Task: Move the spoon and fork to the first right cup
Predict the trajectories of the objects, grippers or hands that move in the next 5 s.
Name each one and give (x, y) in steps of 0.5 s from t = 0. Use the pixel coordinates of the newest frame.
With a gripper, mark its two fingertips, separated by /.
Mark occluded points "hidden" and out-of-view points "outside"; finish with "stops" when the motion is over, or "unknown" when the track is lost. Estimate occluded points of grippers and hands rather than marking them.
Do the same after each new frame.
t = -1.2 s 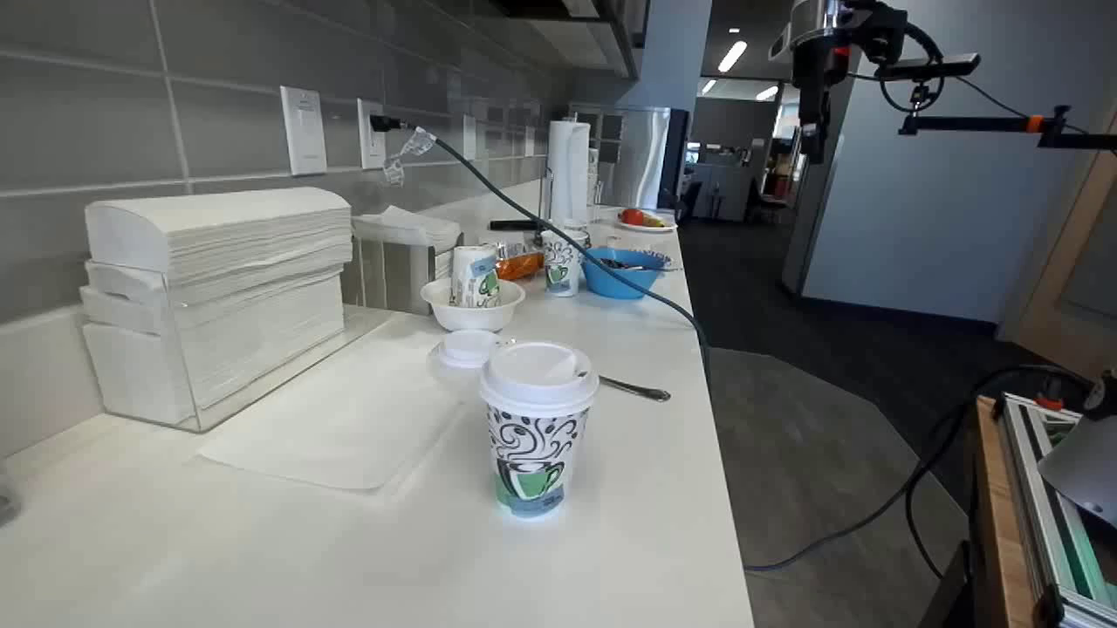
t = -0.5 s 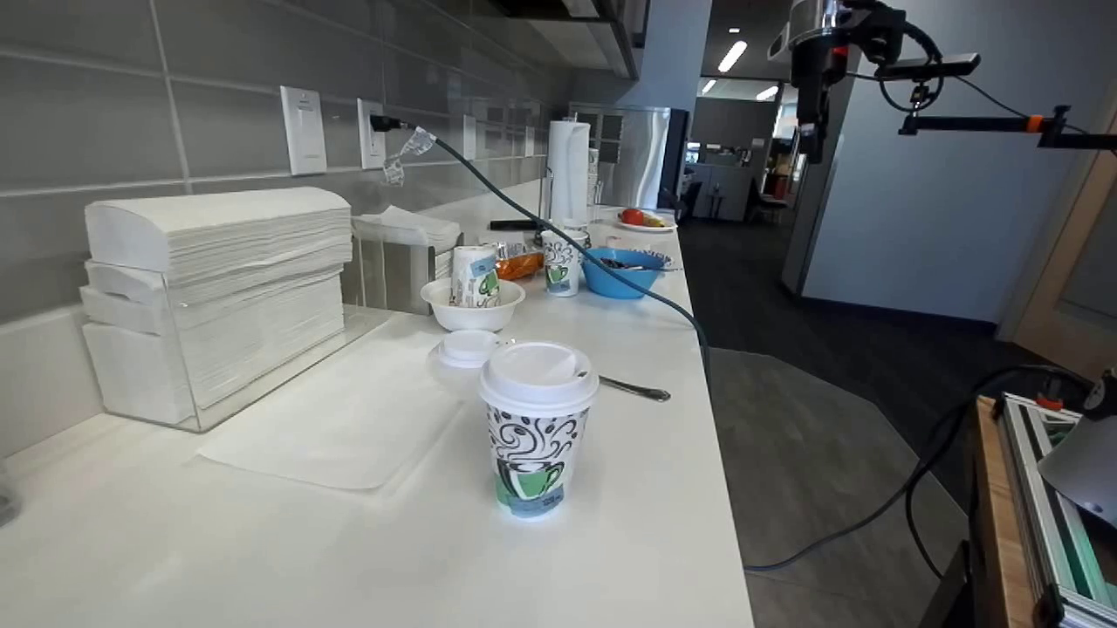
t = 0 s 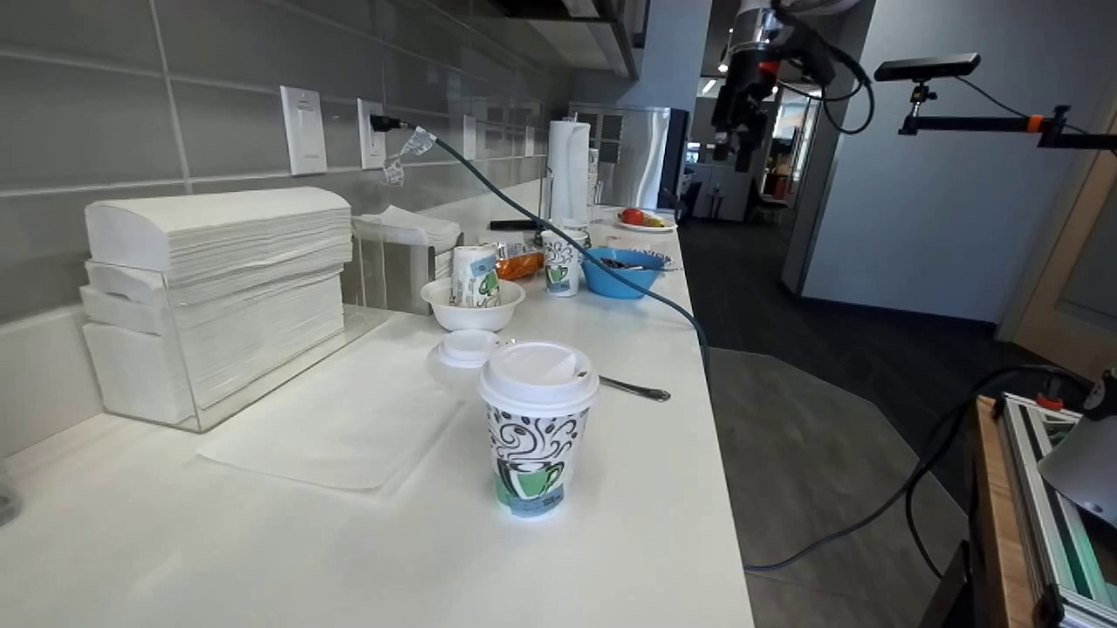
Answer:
gripper: (743, 171)/(725, 161) (678, 191)/(649, 182) (633, 203)/(601, 194) (608, 203)/(577, 193) (606, 203)/(574, 193) (589, 211)/(557, 201) (573, 216)/(544, 206) (566, 220)/(546, 213) (561, 223)/(549, 219) stops

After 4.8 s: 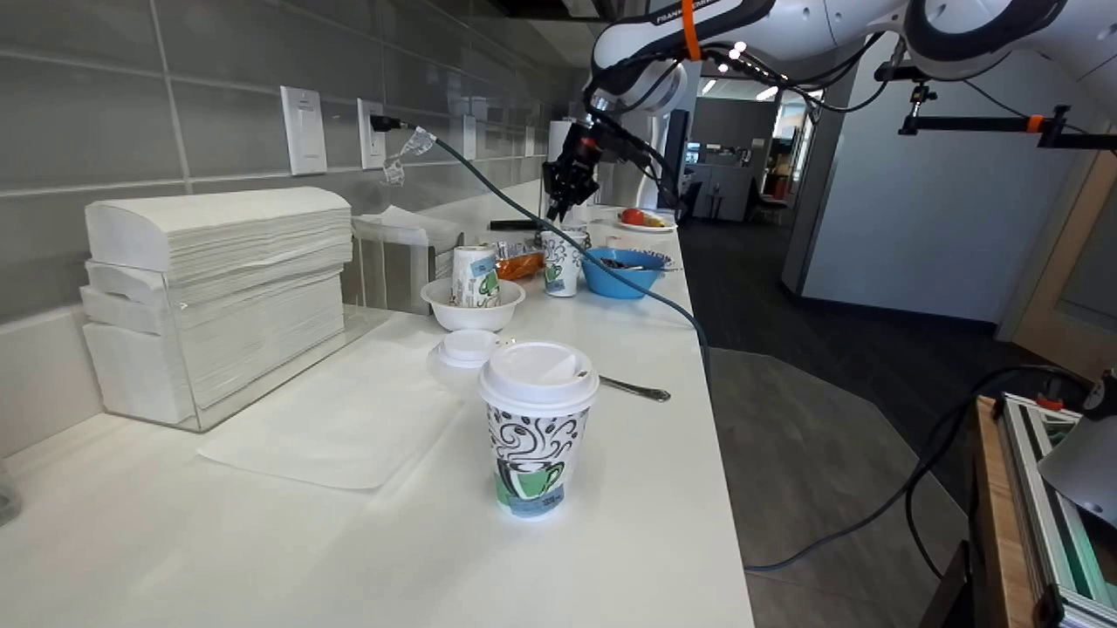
white plastic spoon: (553, 241) (551, 227) (550, 202) (555, 183) (560, 171) (580, 169) (590, 177) (588, 185) (583, 198) (576, 214) (574, 224)
white plastic fork: (555, 241) (553, 227) (552, 202) (556, 183) (561, 171) (581, 169) (592, 177) (590, 185) (584, 198) (578, 214) (575, 224)
gripper: (557, 220)/(552, 218) (556, 205)/(551, 203) (559, 178)/(554, 176) (564, 156)/(559, 154) (569, 141)/(565, 139) (592, 143)/(587, 140) (603, 151)/(598, 149) (600, 160)/(594, 158) (595, 172)/(590, 170) (589, 189)/(584, 186) (586, 197)/(577, 194)

